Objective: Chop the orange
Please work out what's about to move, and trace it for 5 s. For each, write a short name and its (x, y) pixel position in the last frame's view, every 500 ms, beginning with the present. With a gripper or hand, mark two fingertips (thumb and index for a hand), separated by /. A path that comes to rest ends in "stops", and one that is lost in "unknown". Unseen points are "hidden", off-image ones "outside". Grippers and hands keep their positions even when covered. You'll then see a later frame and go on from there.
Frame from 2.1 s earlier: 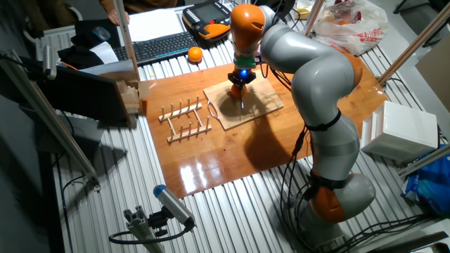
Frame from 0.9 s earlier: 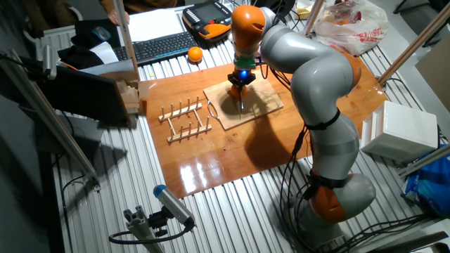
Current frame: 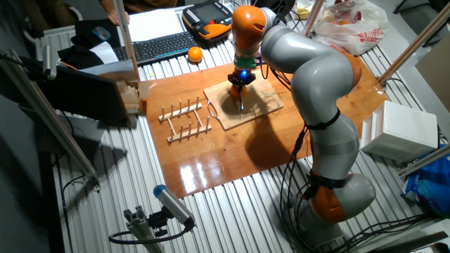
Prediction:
gripper: (237, 90)/(238, 90) (237, 90)/(237, 90) (237, 90)/(237, 90) (236, 90)/(238, 90) (236, 89)/(238, 89) (236, 88)/(238, 88) (236, 85)/(238, 85) (236, 83)/(238, 83) stops

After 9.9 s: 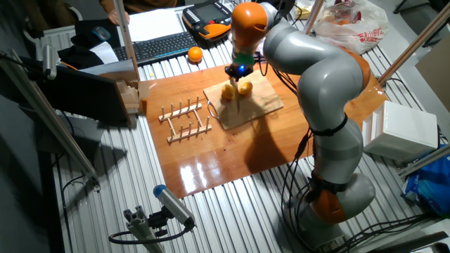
kitchen knife: (236, 88) (231, 82) (231, 81) (231, 83) (232, 84) (233, 84) (233, 86) (222, 84) (219, 86) (216, 88) (213, 89)
gripper: (235, 81)/(235, 81) (229, 79)/(230, 79) (229, 78)/(230, 78) (230, 78)/(230, 78) (230, 78)/(230, 78) (230, 78)/(230, 78) (229, 77)/(229, 77) (220, 77)/(221, 77) (212, 81)/(212, 81) stops

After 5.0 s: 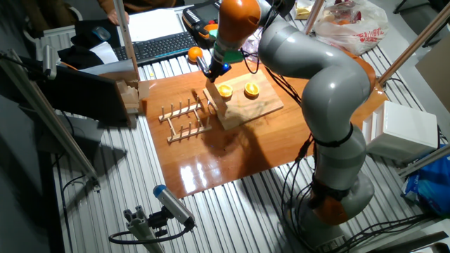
kitchen knife: (213, 89) (200, 91) (196, 98) (196, 101) (196, 104) (196, 106) (196, 106) (194, 107) (192, 108) stops
gripper: (210, 81)/(211, 81) (199, 80)/(199, 80) (193, 87)/(193, 87) (192, 93)/(192, 93) (194, 97)/(195, 97) (195, 100)/(195, 100) (194, 100)/(195, 100) (194, 100)/(195, 100) (193, 100)/(195, 99) (192, 97)/(194, 96) (197, 91)/(197, 91)

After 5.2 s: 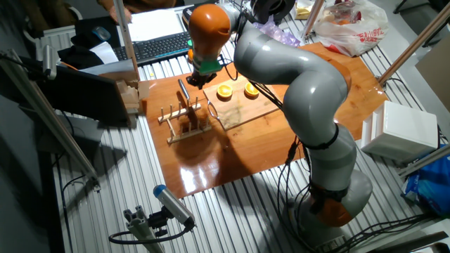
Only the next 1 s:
human hand: (131, 20)/(124, 25) (161, 27)/(159, 33) (179, 31)/(180, 39)

